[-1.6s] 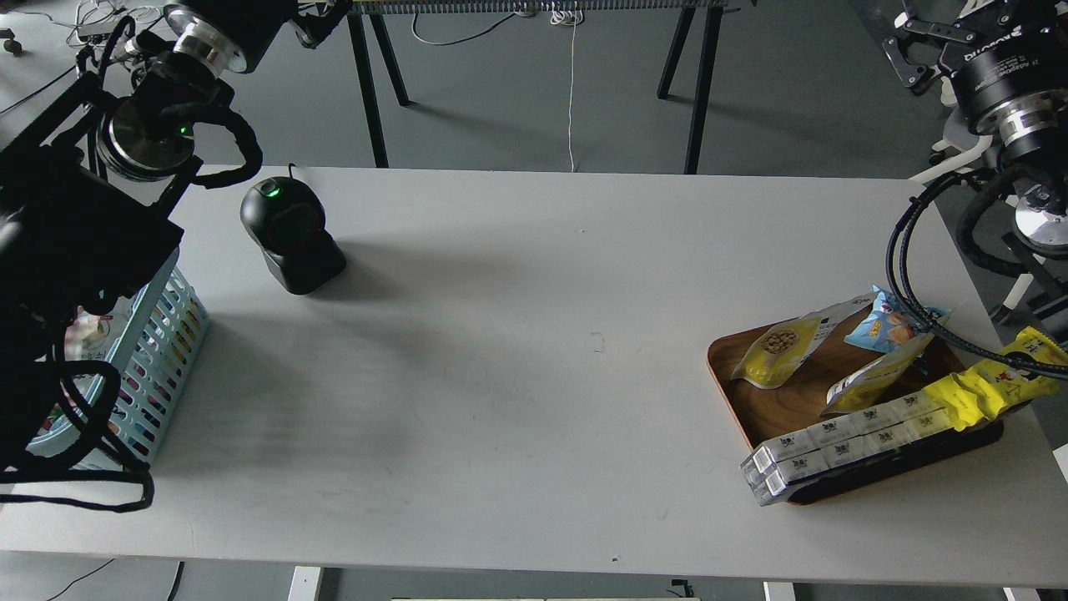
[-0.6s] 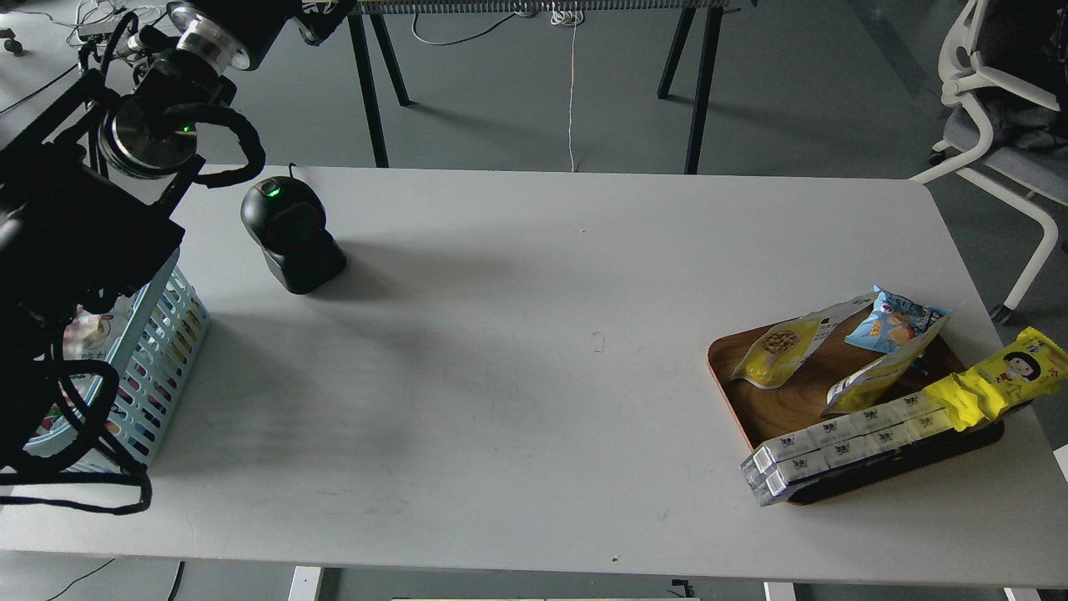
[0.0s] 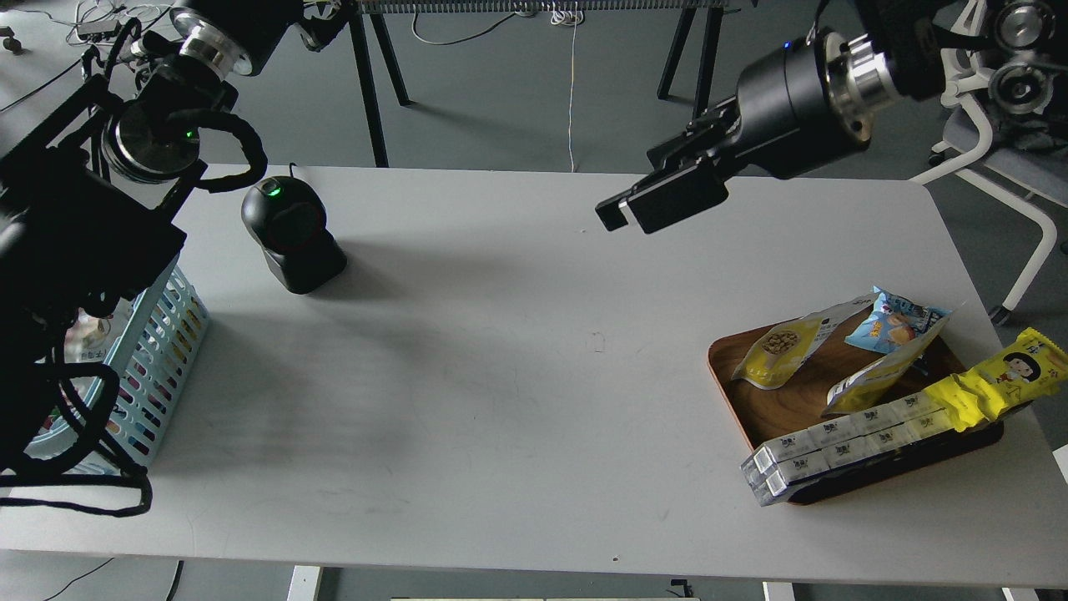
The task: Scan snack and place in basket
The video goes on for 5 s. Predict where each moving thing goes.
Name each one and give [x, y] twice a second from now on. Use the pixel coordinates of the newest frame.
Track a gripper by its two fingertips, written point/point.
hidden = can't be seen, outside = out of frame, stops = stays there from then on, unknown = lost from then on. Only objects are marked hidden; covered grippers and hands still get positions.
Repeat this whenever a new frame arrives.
yellow and white snack pouch: [794, 344] [794, 344] [794, 344] [794, 344] [789, 320] [698, 290] [563, 339] [505, 352] [501, 350] [507, 355] [531, 363]
robot's right gripper: [627, 253]/[667, 191] [807, 349]/[796, 268] [839, 336]/[836, 281] [836, 315]/[836, 312] [835, 293]/[835, 293] [743, 250]/[743, 250] [601, 304]/[601, 304] [548, 331]/[548, 331] stops

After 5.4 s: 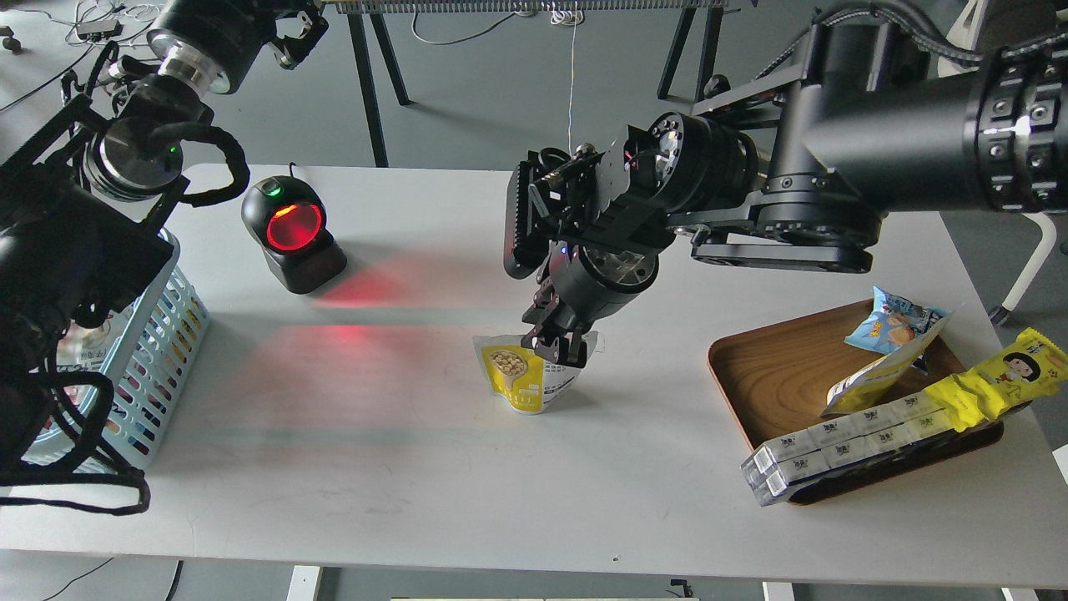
yellow and white snack pouch: [534, 369] [534, 369] [534, 369] [534, 369] [534, 369] [534, 369] [535, 367] [539, 363] [538, 357] [520, 356] [452, 319]
robot's left gripper: outside outside outside outside [706, 104]/[662, 25] [640, 321]/[637, 253] [586, 347]/[585, 302] [551, 323]/[549, 300] [535, 313]/[535, 313] [525, 331]/[525, 331] [441, 266]/[441, 266]
robot's right gripper: [540, 355]/[540, 305] [539, 277]/[556, 199] [673, 55]/[727, 41] outside/[883, 23] [1024, 49]/[946, 125] [1006, 124]/[925, 182] [1027, 63]/[932, 118] [1005, 68]/[913, 122] [1016, 66]/[923, 119] [1026, 62]/[932, 116] [1029, 60]/[934, 113]

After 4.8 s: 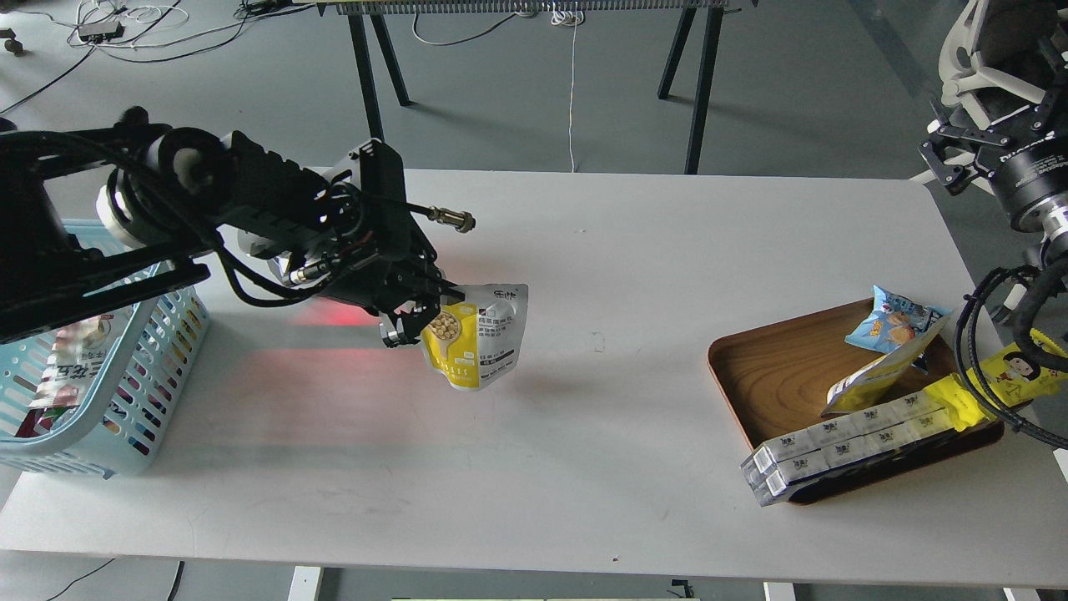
yellow and white snack pouch: [474, 332] [416, 298] [380, 275] [364, 269] [365, 266] [371, 253] [365, 249] [356, 252] [348, 259] [364, 280] [363, 266]
robot's left gripper: [470, 286]/[470, 286] [393, 245]/[393, 245] [361, 227]/[361, 227] [343, 216]/[343, 216] [346, 218]/[346, 218] [352, 199]/[352, 199] [347, 197]/[347, 197] [326, 200]/[326, 200] [320, 210]/[320, 210] [356, 243]/[356, 243] [352, 215]/[352, 215]
robot's right gripper: [1033, 61]/[937, 114] [1037, 57]/[940, 111] [1040, 58]/[943, 112] [1043, 59]/[947, 113] [1043, 59]/[947, 113] [1044, 59]/[947, 113] [1050, 58]/[952, 112] [1049, 63]/[952, 116] [1048, 67]/[952, 120] [1046, 74]/[951, 127] [1046, 80]/[951, 132]

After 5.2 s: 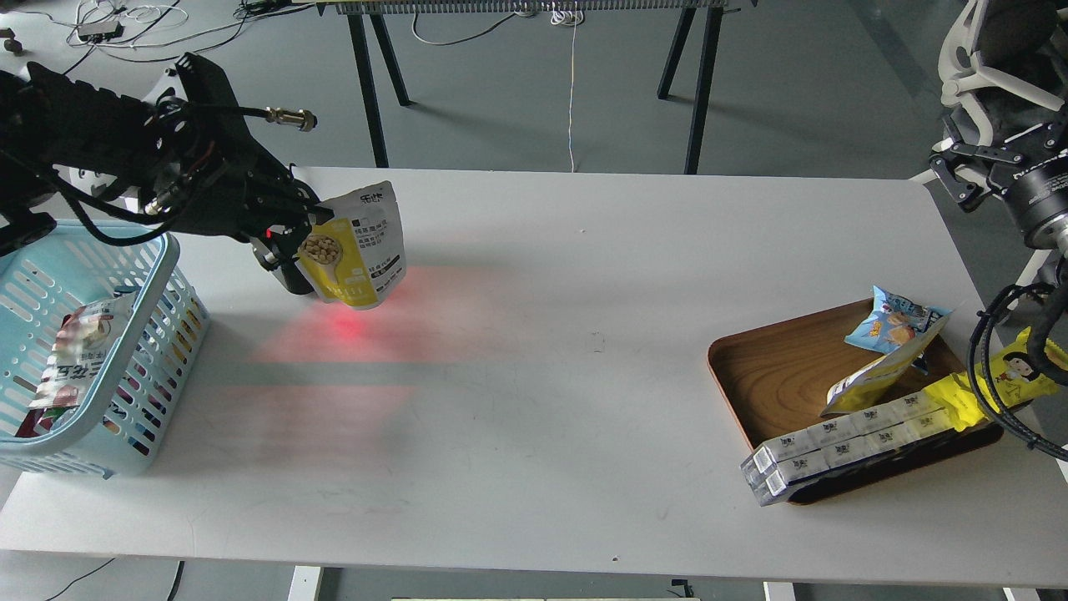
yellow and white snack pouch: [352, 245] [341, 261] [331, 232] [145, 121] [18, 203] [13, 261] [110, 321] stops
robot's left gripper: [327, 198]/[327, 198] [320, 219]/[320, 219] [304, 185]/[304, 185] [68, 73]/[68, 73] outside outside outside outside outside outside outside
robot's right gripper: [1046, 81]/[951, 133] [1045, 83]/[950, 136] [1045, 86]/[951, 138] [1050, 86]/[955, 138] [1061, 85]/[966, 137] [1065, 82]/[968, 133] outside/[975, 132] outside/[1005, 122] outside/[1027, 85] outside/[988, 14] outside/[935, 30]

